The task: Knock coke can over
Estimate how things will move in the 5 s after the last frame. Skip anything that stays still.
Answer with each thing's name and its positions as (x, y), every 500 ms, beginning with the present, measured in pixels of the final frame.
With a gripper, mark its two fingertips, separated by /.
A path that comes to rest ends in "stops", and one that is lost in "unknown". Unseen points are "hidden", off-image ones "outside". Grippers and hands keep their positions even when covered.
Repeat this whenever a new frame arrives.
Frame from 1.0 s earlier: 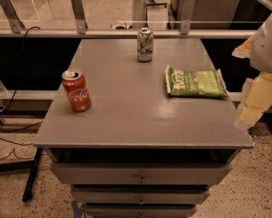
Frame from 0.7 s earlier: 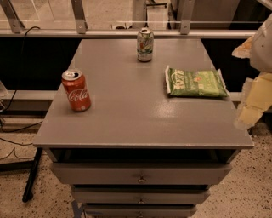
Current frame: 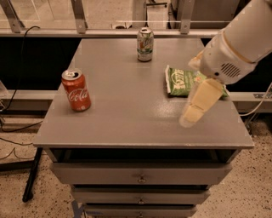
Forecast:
red Coca-Cola can: (76, 91) (76, 91) (76, 91) (76, 91) (76, 91) (76, 91) (76, 91) (80, 89) (84, 87) (97, 82) (109, 77)
robot gripper: (185, 123)/(190, 64) (153, 118)/(164, 65) (145, 117)/(158, 64) (116, 114)/(133, 65) (86, 110)/(108, 62) (73, 109)/(95, 66) (62, 106)/(80, 74) (67, 100)/(82, 75) (71, 95)/(85, 75) (85, 91)/(98, 71) (99, 88)/(110, 68)

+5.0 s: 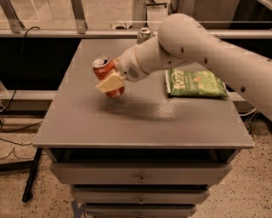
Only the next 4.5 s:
red Coca-Cola can: (109, 77) (115, 80) (118, 83) (117, 84) (116, 85) (110, 87) (92, 94) (86, 99) (85, 102) (85, 102)
robot gripper: (99, 88)/(110, 68) (107, 92)/(115, 71) (111, 95)/(116, 73) (111, 97)/(115, 74) (110, 98)/(114, 75) (108, 101)/(110, 74) (102, 112)/(99, 69) (101, 116)/(96, 67) (105, 116)/(102, 65) (117, 112)/(116, 63)

